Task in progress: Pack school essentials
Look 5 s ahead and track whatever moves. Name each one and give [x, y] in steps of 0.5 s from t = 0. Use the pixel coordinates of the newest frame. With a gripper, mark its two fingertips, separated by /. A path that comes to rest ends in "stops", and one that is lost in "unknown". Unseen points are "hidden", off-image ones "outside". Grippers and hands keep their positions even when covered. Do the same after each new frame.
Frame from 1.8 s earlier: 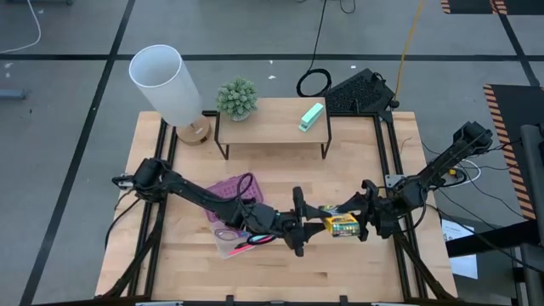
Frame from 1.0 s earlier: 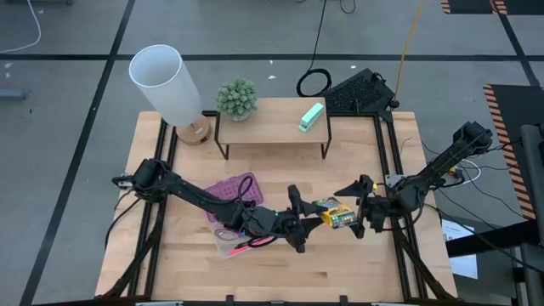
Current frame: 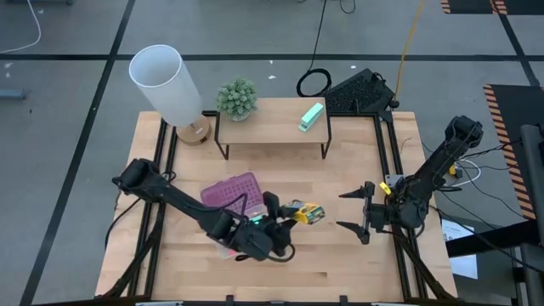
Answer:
yellow crayon box: [304, 212] [278, 218] [253, 224] hidden hidden [246, 216] [246, 216] hidden [250, 225] stops
robot's left gripper: [301, 209]/[301, 217] [269, 222]/[270, 231] [247, 225]/[249, 233] [241, 215]/[244, 223] [240, 213]/[243, 221] [243, 213]/[248, 225] [249, 203]/[252, 210] [247, 208]/[247, 209] [252, 221]/[253, 222] [261, 214]/[261, 215] [266, 195]/[266, 196]
robot's right gripper: [337, 222]/[340, 197] [338, 223]/[340, 198] [338, 223]/[340, 198] [338, 223]/[340, 198] [338, 223]/[340, 198] [338, 223]/[340, 198] [338, 223]/[340, 198] [338, 223]/[340, 198] [338, 223]/[340, 198] [338, 223]/[340, 197] [345, 205]/[348, 191]

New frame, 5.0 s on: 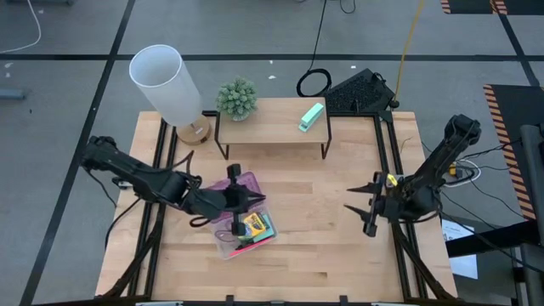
robot's left gripper: [266, 195]/[266, 196] [274, 196]/[274, 197] [257, 195]/[257, 196] [248, 192]/[248, 193] stops
robot's right gripper: [345, 205]/[348, 191] [354, 180]/[354, 180] [346, 189]/[346, 189] [336, 194]/[336, 194] [331, 186]/[331, 186] [336, 181]/[336, 181] [344, 191]/[344, 191] [344, 177]/[344, 177] [343, 167]/[343, 167] [341, 174]/[341, 174] [340, 176]/[340, 176]

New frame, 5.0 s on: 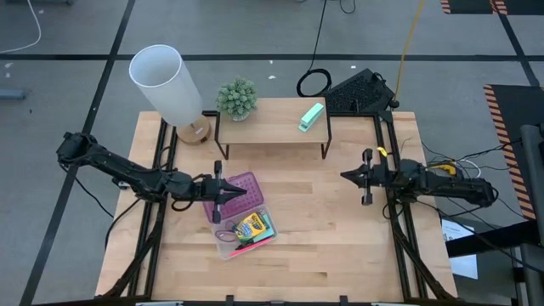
robot's left gripper: [248, 192]/[248, 193] [248, 192]/[248, 193] [248, 192]/[247, 193] [247, 193]/[247, 194] [232, 191]/[232, 192] [223, 188]/[223, 188] [221, 184]/[221, 184] [216, 181]/[216, 181] stops

